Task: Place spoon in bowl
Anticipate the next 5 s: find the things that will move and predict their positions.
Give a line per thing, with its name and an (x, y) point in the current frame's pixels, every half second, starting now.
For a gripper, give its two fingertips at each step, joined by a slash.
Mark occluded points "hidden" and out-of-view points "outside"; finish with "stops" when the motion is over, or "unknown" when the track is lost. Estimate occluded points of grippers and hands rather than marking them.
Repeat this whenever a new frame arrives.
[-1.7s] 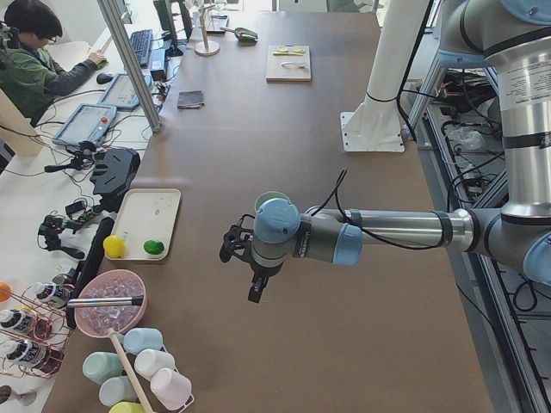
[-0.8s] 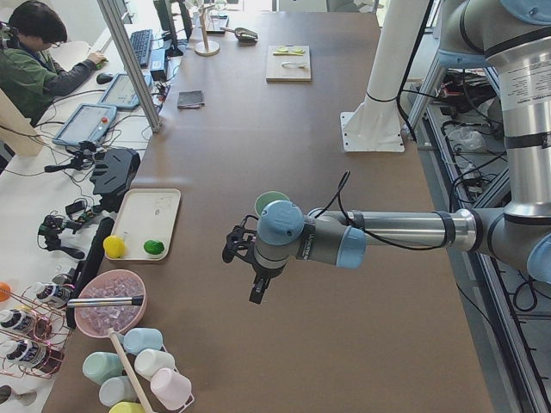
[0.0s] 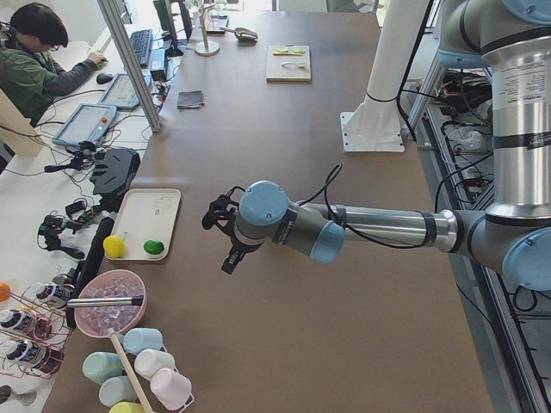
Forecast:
green bowl: hidden hidden (272, 206) (272, 206) hidden hidden hidden hidden (273, 123) stops
robot's left gripper: (229, 265)/(247, 238) (203, 247)/(223, 222) (218, 249)/(232, 223) (242, 237)/(251, 213) (260, 238)/(268, 217) (265, 231)/(268, 222) (264, 208)/(264, 207) (261, 164)/(261, 163) (267, 136)/(268, 135) (269, 138)/(270, 128) (263, 134)/(266, 115)
robot's right gripper: outside outside (276, 3)/outside (274, 18)/(273, 10) (274, 22)/(274, 15) stops

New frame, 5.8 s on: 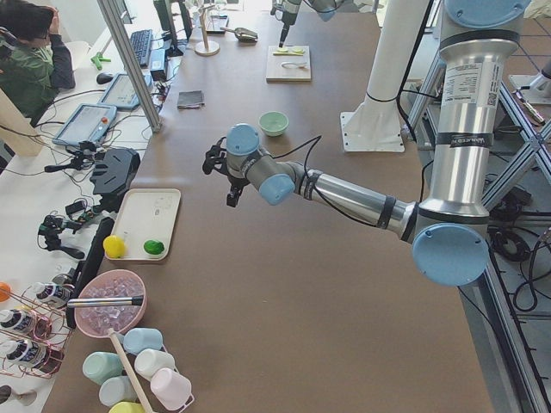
white spoon: (294, 65) (294, 65) (294, 65) (294, 65) (289, 72) (284, 79) (279, 93) (276, 109) (273, 113) (271, 117) (269, 120)
robot's left gripper: (235, 202)/(244, 179) (234, 215)/(245, 192) (234, 215)/(245, 192) (234, 215)/(245, 192) (234, 215)/(244, 192) (234, 216)/(244, 193) (234, 218)/(244, 195) (235, 218)/(245, 195) (235, 219)/(245, 195) (235, 220)/(246, 196) (239, 243)/(249, 219)
robot's right gripper: (280, 47)/(282, 40) (288, 62)/(290, 55) (291, 65)/(292, 62) (292, 66)/(293, 63) (291, 66)/(292, 64) (281, 75)/(281, 74) (274, 95)/(275, 93) (271, 111)/(273, 109) (268, 113)/(273, 107) (263, 110)/(272, 100) (259, 90)/(265, 79)

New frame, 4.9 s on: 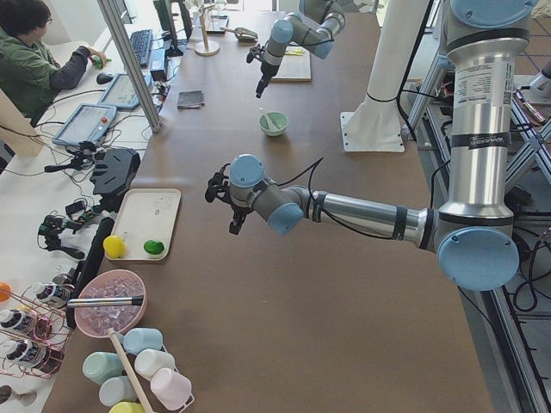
robot's left gripper: (237, 230)/(247, 207) (246, 273)/(256, 248) (250, 295)/(261, 266) (255, 299)/(265, 268) (254, 296)/(265, 266) (258, 292)/(269, 262) stops
robot's right gripper: (259, 97)/(265, 86) (261, 71)/(263, 60) (263, 48)/(262, 37) (275, 20)/(272, 12) (284, 6)/outside stops

